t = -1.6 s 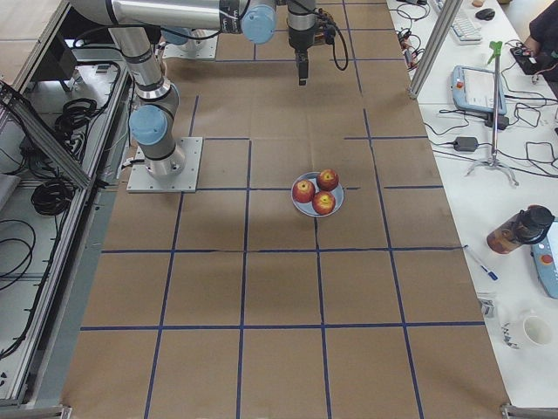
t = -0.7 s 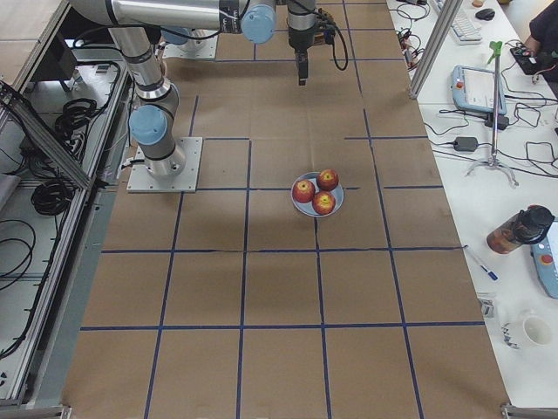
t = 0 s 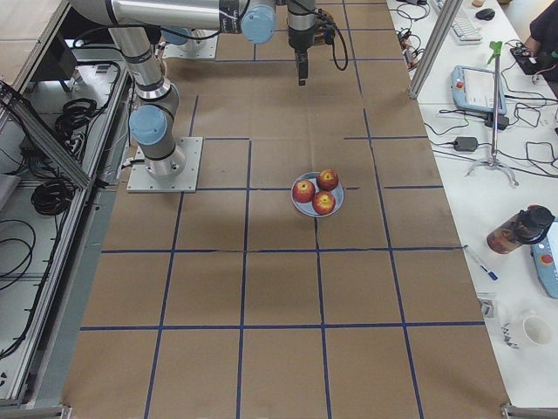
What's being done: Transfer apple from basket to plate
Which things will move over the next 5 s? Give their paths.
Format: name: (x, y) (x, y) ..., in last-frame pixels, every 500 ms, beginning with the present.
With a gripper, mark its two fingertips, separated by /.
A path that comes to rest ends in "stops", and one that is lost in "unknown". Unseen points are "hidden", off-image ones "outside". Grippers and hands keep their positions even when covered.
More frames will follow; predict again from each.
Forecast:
red-yellow apple: hidden hidden hidden hidden hidden hidden hidden hidden (317, 43) (313, 66) (309, 90)
robot's left gripper: outside/(285, 0) outside/(287, 1) outside/(294, 7) (309, 9)/(303, 18) (314, 19)/(309, 29) (313, 27)/(310, 35) (314, 24)/(312, 30) (320, 17)/(318, 24) (318, 46)/(317, 54) (315, 82)/(315, 90) (312, 91)/(312, 99)

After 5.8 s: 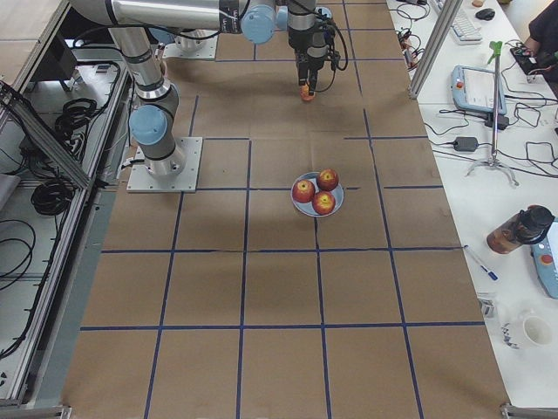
red-yellow apple: (308, 91) (308, 91) (308, 91) (308, 91) (308, 91) (308, 91) (308, 91) (308, 91) (310, 88) (316, 85) (317, 117)
robot's left gripper: (312, 84)/(311, 96) (313, 33)/(313, 45) outside outside outside outside outside outside stops
robot's right gripper: (300, 68)/(302, 85) (300, 68)/(302, 85) (302, 65)/(305, 82) (309, 60)/(311, 76) (313, 66)/(315, 80) (314, 75)/(316, 88) (312, 83)/(314, 96) (310, 87)/(311, 100) (313, 88)/(313, 95) (320, 83)/(320, 91) (327, 110)/(328, 119)

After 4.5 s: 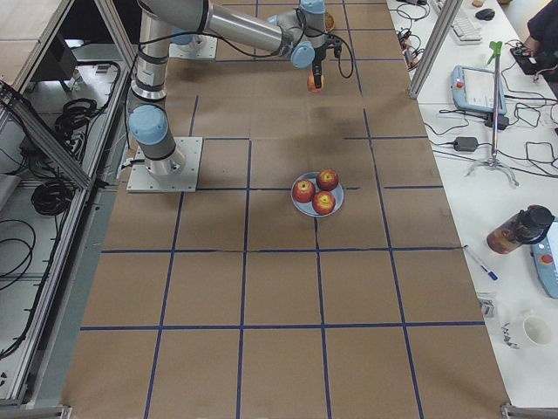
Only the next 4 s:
red-yellow apple: (316, 83) (317, 115) (318, 147) (319, 176) stops
robot's right gripper: (320, 83)/(320, 91) (326, 107)/(328, 116) (325, 153)/(329, 163) (320, 174)/(323, 185) (320, 177)/(323, 189) (324, 166)/(330, 186) (323, 132)/(330, 152) (309, 87)/(313, 105) (304, 74)/(307, 90)

